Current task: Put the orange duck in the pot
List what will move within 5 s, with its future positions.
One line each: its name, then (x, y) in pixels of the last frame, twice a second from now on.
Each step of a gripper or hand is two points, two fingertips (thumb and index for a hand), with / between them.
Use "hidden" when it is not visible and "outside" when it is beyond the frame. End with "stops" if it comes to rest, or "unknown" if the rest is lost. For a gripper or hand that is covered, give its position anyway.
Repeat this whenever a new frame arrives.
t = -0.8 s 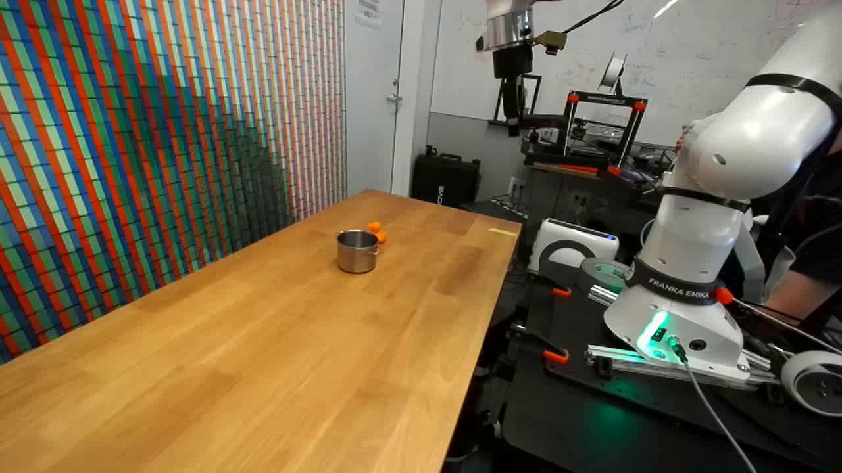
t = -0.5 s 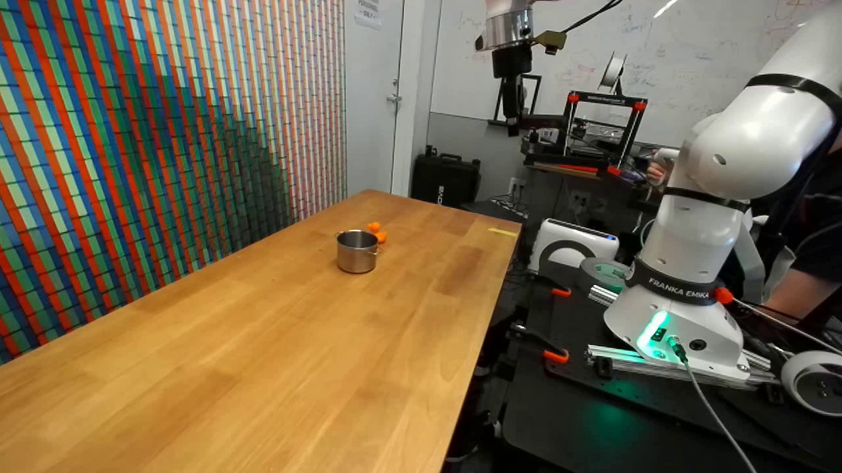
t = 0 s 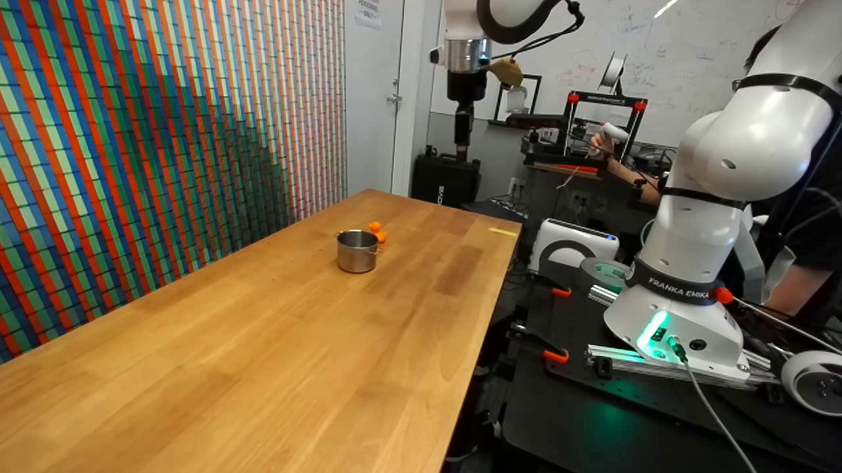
orange duck: (376, 233) (376, 233) (376, 233) (376, 233) (374, 232) (371, 230) (365, 212) (359, 204) (357, 213) hidden hidden
human hand: (604, 135)/(592, 141) (577, 156)/(566, 161) (558, 167)/(547, 173) (545, 170)/(534, 176) (550, 162)/(540, 169) (565, 149)/(554, 156) (574, 146)/(563, 153) (577, 147)/(566, 153) (573, 145)/(562, 153) (589, 124)/(576, 135) (605, 108)/(592, 121)
gripper: (464, 145)/(461, 160) (419, 163)/(410, 182) (414, 198)/(401, 216) (402, 221)/(385, 236) (382, 235)/(370, 246) (373, 231)/(365, 238) (365, 212)/(357, 218) (358, 205)/(351, 210) (359, 222)/(350, 229) (361, 207)/(346, 218) (373, 165)/(362, 175)

